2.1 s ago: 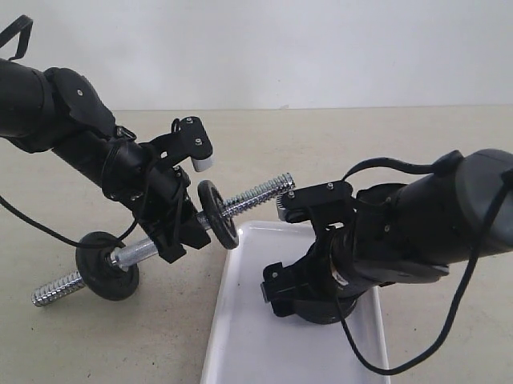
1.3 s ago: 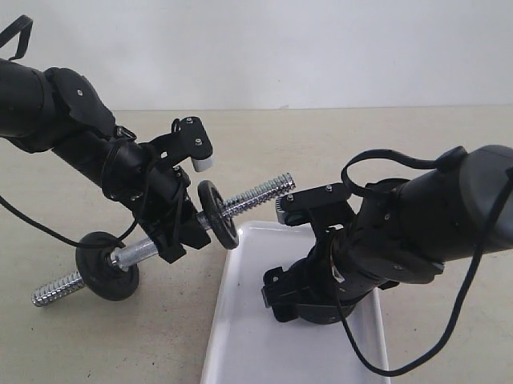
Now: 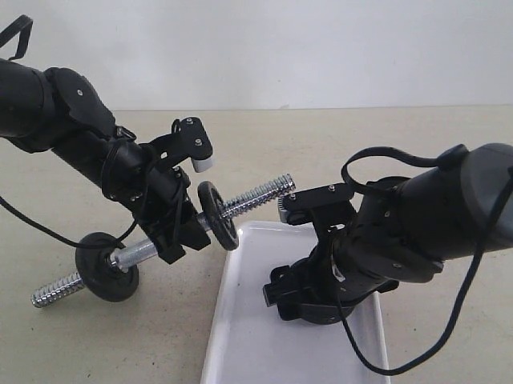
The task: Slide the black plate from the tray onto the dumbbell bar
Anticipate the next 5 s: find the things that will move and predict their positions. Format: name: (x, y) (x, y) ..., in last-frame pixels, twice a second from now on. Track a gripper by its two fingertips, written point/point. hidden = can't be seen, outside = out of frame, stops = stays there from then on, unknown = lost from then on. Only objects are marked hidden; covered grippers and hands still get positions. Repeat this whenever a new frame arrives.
black weight plate: (321, 293) (328, 288) (356, 264) (338, 214) (297, 94) (283, 41) (319, 73) (330, 110) (302, 146) (305, 136) (316, 135)
chrome dumbbell bar with plates: (163, 241) (163, 242) (159, 245) (159, 245) (159, 245) (159, 245) (158, 245) (158, 246) (158, 247) (161, 244) (175, 239)
white rectangular tray: (298, 310) (300, 311) (309, 312) stops
robot's left gripper: (206, 224)/(210, 238) (206, 225)/(210, 239) (201, 227)/(205, 241) (201, 227)/(204, 241) (201, 227)/(204, 241) (200, 227)/(204, 241) (200, 228)/(204, 243) (200, 228)/(204, 243) (202, 230)/(204, 244) (201, 227)/(204, 242) (216, 220)/(220, 235)
robot's right gripper: (290, 312)/(352, 292) (289, 309)/(351, 288) (319, 269)/(385, 247) (304, 242)/(372, 215) (258, 106)/(336, 95) (224, 0)/(308, 27) (303, 53)/(365, 81) (304, 98)/(344, 127) (282, 132)/(309, 163) (297, 112)/(320, 145) (302, 113)/(324, 144)

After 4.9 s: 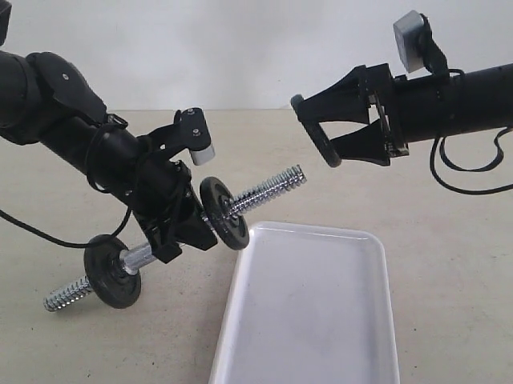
black weight plate: (316, 131) (319, 149) (298, 152) (284, 160) (281, 154) (322, 126) (325, 142) (328, 144) (329, 137) (329, 126) (327, 118)
chrome dumbbell bar with plates: (172, 241) (188, 230) (186, 227) (197, 228) (197, 226) (196, 222) (196, 223) (197, 224) (201, 218) (207, 209) (208, 205)
robot's left gripper: (214, 222)/(217, 237) (228, 211)/(231, 226) (228, 205)/(232, 219) (236, 207)/(240, 222) (237, 206)/(240, 221) (236, 203)/(240, 217) (236, 202)/(240, 216) (236, 202)/(240, 217) (240, 193)/(245, 207) (244, 185)/(250, 199) (244, 182)/(250, 196)
robot's right gripper: (301, 110)/(324, 143) (303, 129)/(327, 157) (278, 132)/(307, 158) (266, 138)/(294, 164) (264, 131)/(291, 159) (307, 100)/(329, 135) (309, 119)/(333, 149) (310, 124)/(334, 153) (311, 119)/(336, 150) (311, 104)/(335, 138) (311, 91)/(333, 126)

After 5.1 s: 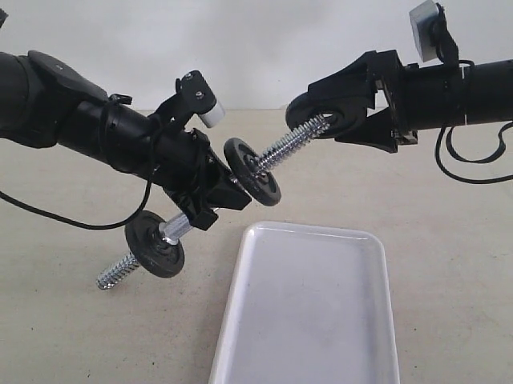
black weight plate: (326, 116) (336, 116) (359, 147) (345, 162) (330, 176) (325, 182) (325, 184) (316, 162) (311, 145) (310, 140) (311, 140)
chrome dumbbell bar with plates: (208, 205) (192, 221) (177, 246) (173, 251) (170, 255) (168, 253) (168, 248) (168, 246) (178, 244) (188, 238) (189, 237)
robot's left gripper: (243, 183)/(250, 196) (232, 196)/(239, 209) (221, 226)/(226, 241) (214, 244)/(218, 259) (212, 240)/(217, 255) (211, 230)/(216, 245) (212, 223)/(218, 238) (212, 222)/(218, 236) (225, 218)/(232, 231) (231, 212)/(239, 224) (231, 211)/(239, 224)
robot's right gripper: (311, 91)/(333, 126) (318, 93)/(344, 124) (339, 127)/(368, 154) (304, 161)/(340, 179) (302, 164)/(337, 184) (303, 169)/(337, 188) (303, 170)/(337, 188) (296, 148)/(328, 171) (292, 127)/(322, 153) (292, 121)/(322, 147) (292, 121)/(322, 147)

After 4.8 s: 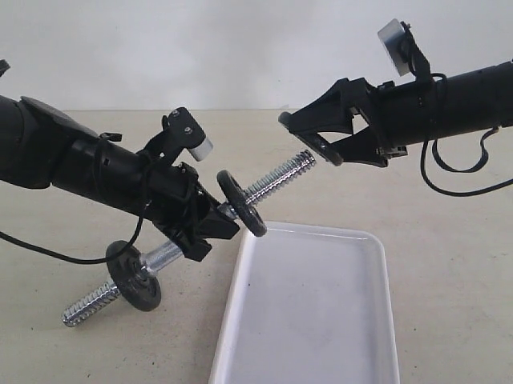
black weight plate: (310, 139) (311, 140) (312, 142) (310, 142) (299, 142) (282, 153) (272, 166) (264, 177) (260, 182) (247, 198) (237, 191)
chrome dumbbell bar with plates: (188, 238) (191, 235) (191, 230) (189, 225) (190, 222) (193, 220) (194, 222) (195, 224) (193, 226) (184, 236) (177, 231)
robot's left gripper: (231, 211)/(239, 224) (232, 210)/(239, 223) (235, 203)/(242, 217) (228, 197)/(235, 210) (234, 191)/(241, 203) (233, 189)/(241, 201) (235, 194)/(242, 206) (238, 200)/(244, 212) (237, 200)/(243, 212) (230, 210)/(237, 222) (219, 206)/(227, 218)
robot's right gripper: (292, 121)/(322, 147) (293, 121)/(323, 146) (294, 126)/(325, 150) (292, 125)/(322, 150) (288, 118)/(316, 146) (263, 133)/(297, 154) (244, 161)/(283, 172) (235, 180)/(277, 184) (238, 189)/(276, 190) (226, 197)/(259, 197) (225, 201)/(257, 200)

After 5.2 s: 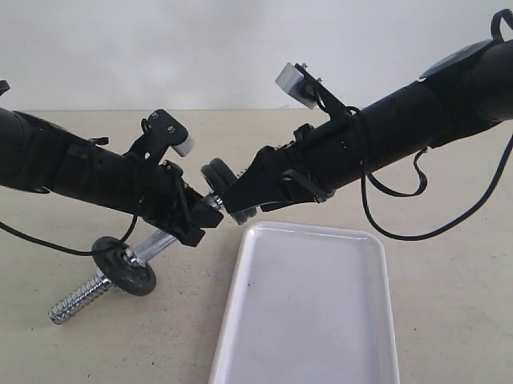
black weight plate: (233, 188) (215, 178) (227, 201) (240, 199) stops
chrome dumbbell bar with plates: (175, 229) (163, 230) (180, 246) (187, 242) stops
robot's left gripper: (213, 203)/(222, 213) (202, 198)/(214, 205) (212, 220)/(224, 222) (217, 204)/(242, 208) (219, 196)/(248, 199) (209, 156)/(239, 162) (187, 54)/(222, 64) outside outside outside outside
robot's right gripper: (225, 201)/(257, 201) (227, 200)/(259, 198) (227, 200)/(259, 198) (227, 200)/(259, 198) (227, 201)/(259, 198) (224, 204)/(255, 202) (237, 28)/(281, 19) outside outside stops

